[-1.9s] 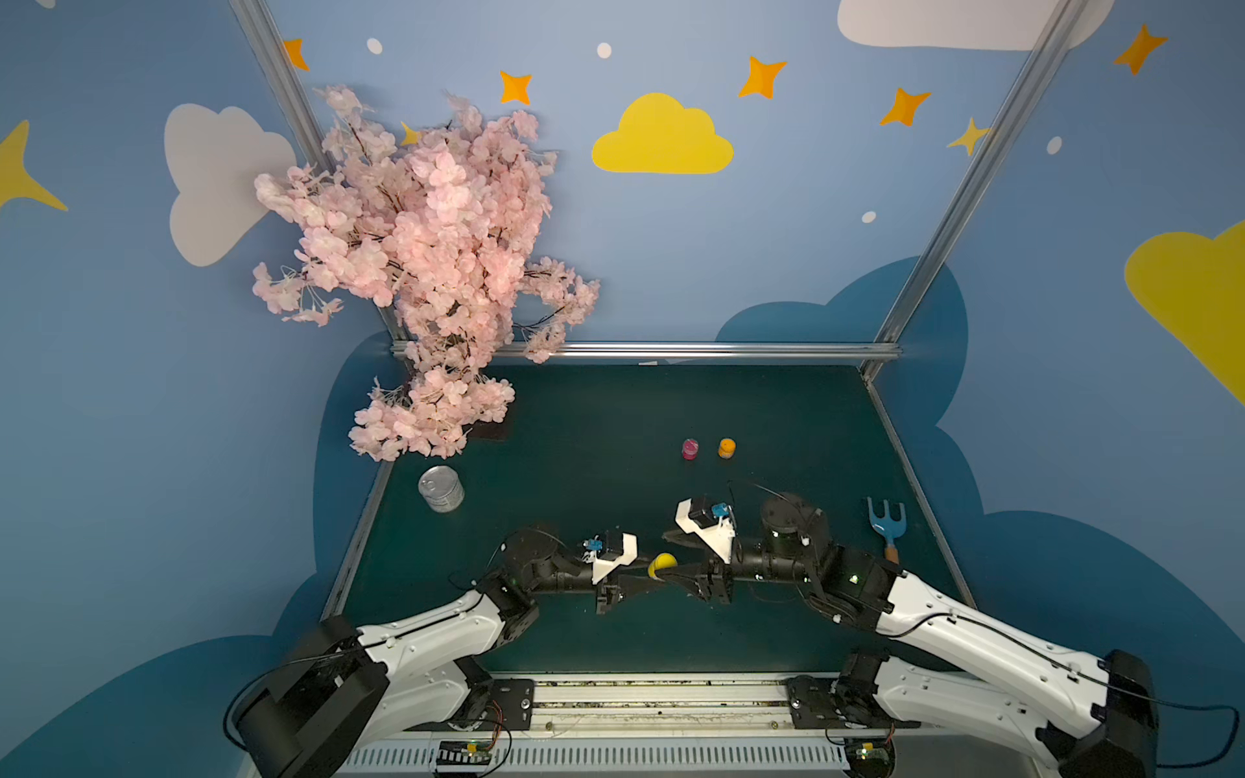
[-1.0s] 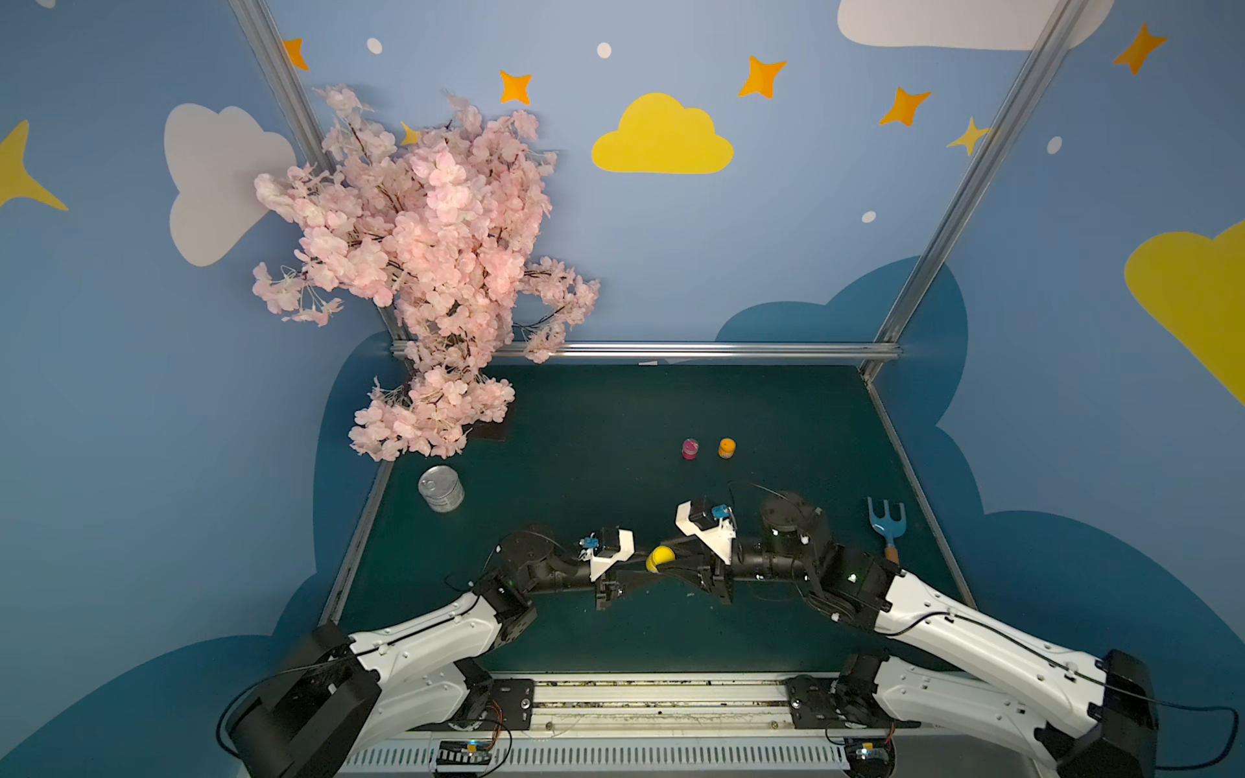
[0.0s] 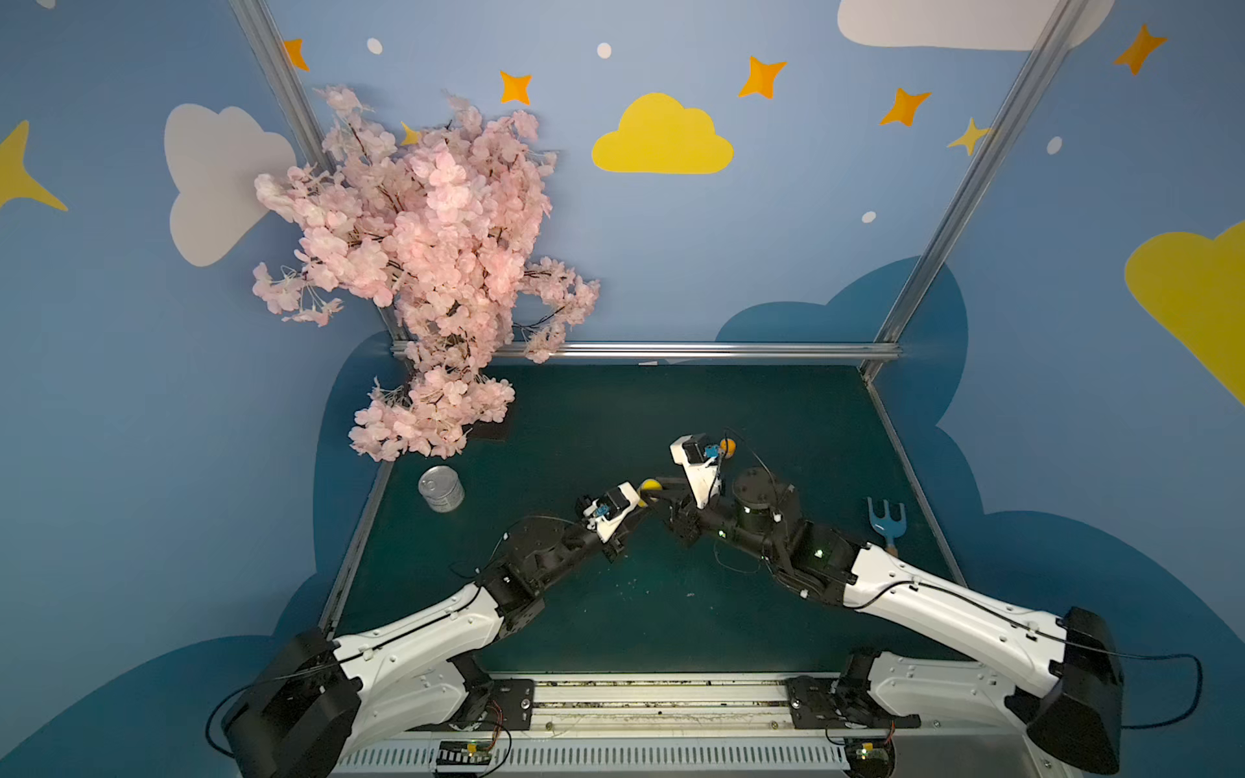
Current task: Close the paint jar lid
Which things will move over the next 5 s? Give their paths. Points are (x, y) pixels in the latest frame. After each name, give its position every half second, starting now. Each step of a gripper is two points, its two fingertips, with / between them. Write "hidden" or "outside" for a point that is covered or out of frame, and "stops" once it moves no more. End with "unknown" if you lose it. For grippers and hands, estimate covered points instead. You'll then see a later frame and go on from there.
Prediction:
yellow paint jar with lid: (650, 492) (651, 474) (644, 477) (666, 541) (671, 557) (673, 566) (669, 549) (664, 516) (665, 481) (657, 461) (655, 505)
left gripper: (644, 488)/(657, 500) (643, 470)/(659, 482) (637, 473)/(651, 485) (663, 535)/(669, 553) (671, 551)/(674, 570) (675, 560)/(675, 580) (669, 543)/(672, 563) (661, 510)/(670, 526) (659, 475)/(673, 489) (651, 457)/(665, 469) (650, 500)/(661, 515)
right gripper: (644, 496)/(656, 478) (648, 483)/(664, 469) (674, 525)/(701, 506) (684, 545)/(703, 518) (677, 562)/(687, 536) (671, 572)/(673, 548) (664, 555)/(670, 532) (657, 518)/(668, 500) (661, 485)/(674, 470) (685, 507)/(715, 494) (707, 528)/(737, 508)

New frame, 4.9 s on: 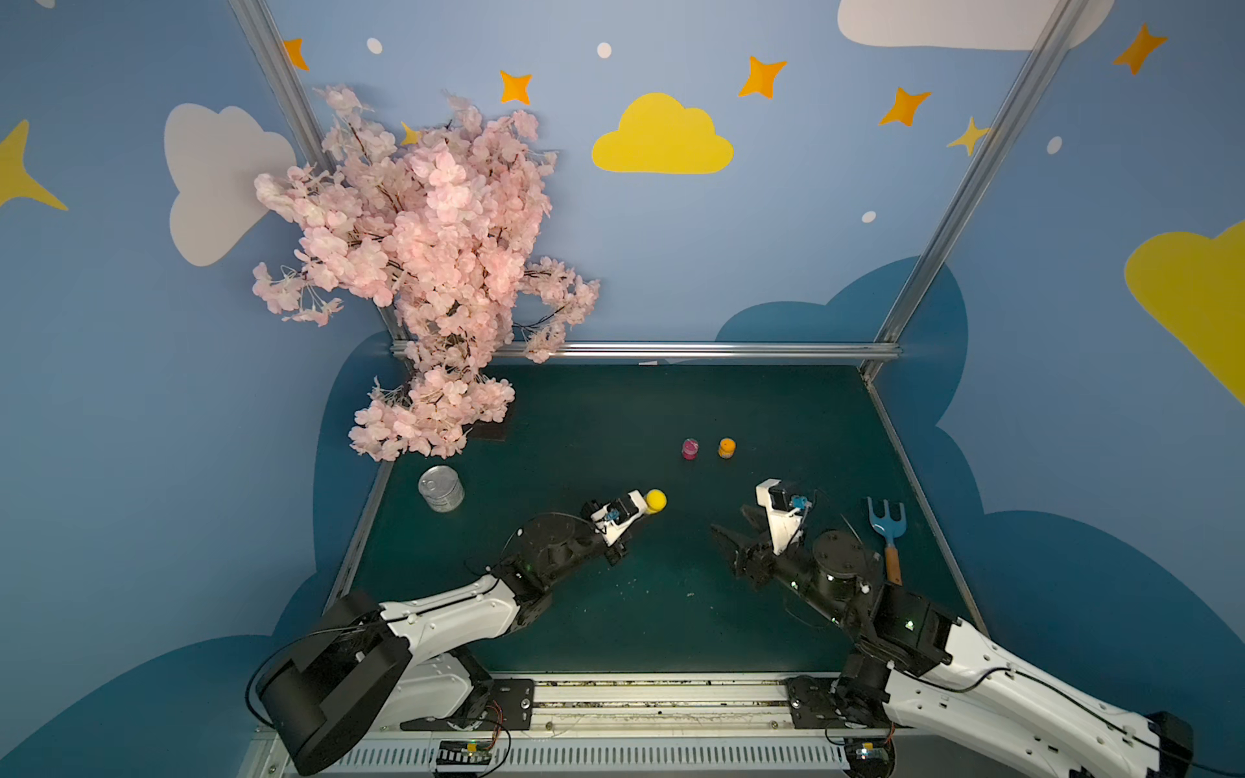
yellow paint jar with lid: (654, 502) (662, 520) (670, 538) (675, 549) (664, 529) (658, 513) (680, 512) (699, 508) (724, 495) (761, 475) (766, 457)
left gripper: (648, 496)/(659, 512) (658, 515)/(666, 531) (669, 533)/(673, 550) (674, 545)/(678, 562) (660, 523)/(669, 539) (639, 499)/(665, 531) (635, 494)/(664, 537) (634, 494)/(665, 539) (633, 492)/(665, 542) (631, 483)/(665, 528) (629, 477)/(664, 520)
right gripper: (710, 525)/(741, 506) (697, 538)/(718, 516) (684, 550)/(695, 527) (671, 556)/(676, 532) (658, 531)/(668, 512) (648, 515)/(664, 501) (668, 513)/(685, 500) (689, 512)/(706, 498) (714, 499)/(732, 487) (754, 479)/(763, 465) (759, 458)/(767, 446)

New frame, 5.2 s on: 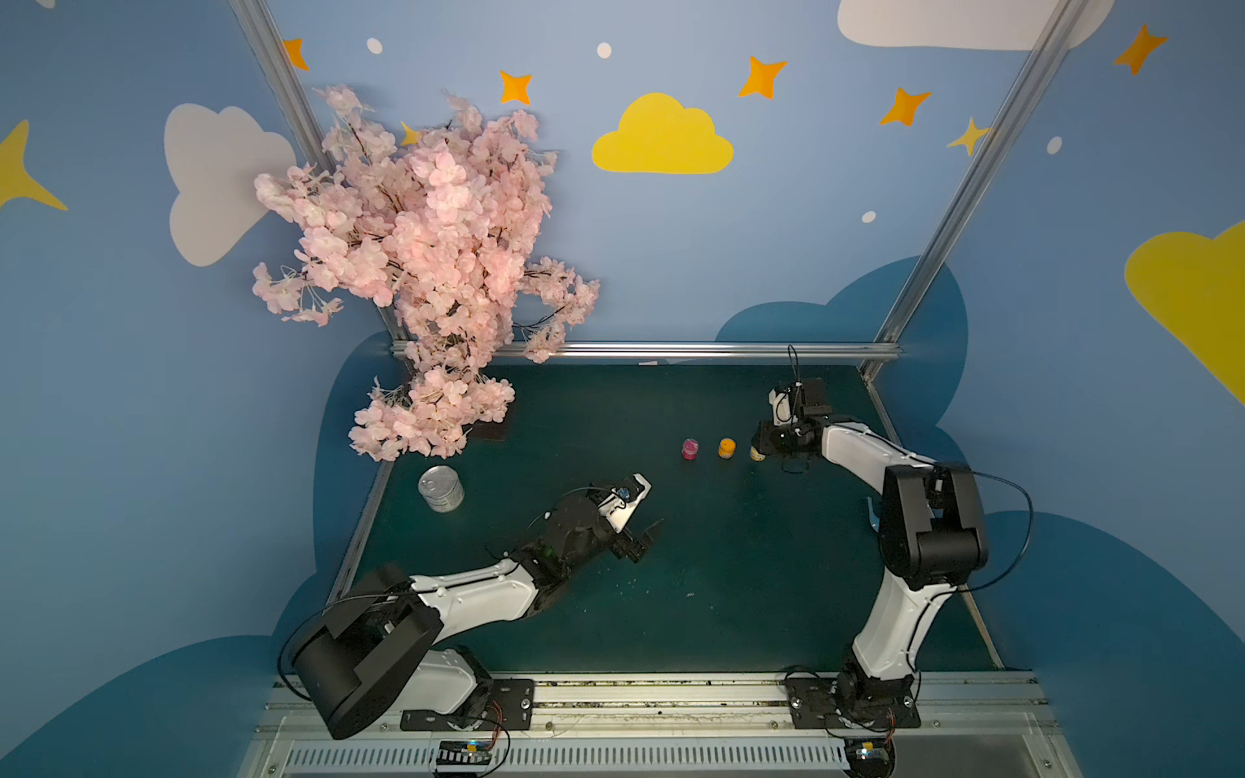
left gripper: (628, 477)/(663, 519) (627, 475)/(663, 518) (626, 476)/(663, 519) (626, 477)/(664, 520) (626, 478)/(665, 521) (626, 478)/(665, 522) (619, 477)/(660, 519) (572, 474)/(622, 504) (488, 495)/(550, 509) (471, 486)/(529, 489) (476, 480)/(531, 480)
right gripper: (751, 449)/(761, 440) (753, 449)/(762, 441) (750, 448)/(759, 440) (747, 448)/(756, 436) (747, 452)/(754, 432) (749, 456)/(752, 426) (765, 454)/(763, 419) (800, 536)/(792, 490) (805, 544)/(796, 498) (790, 521)/(785, 482) (789, 513)/(784, 481)

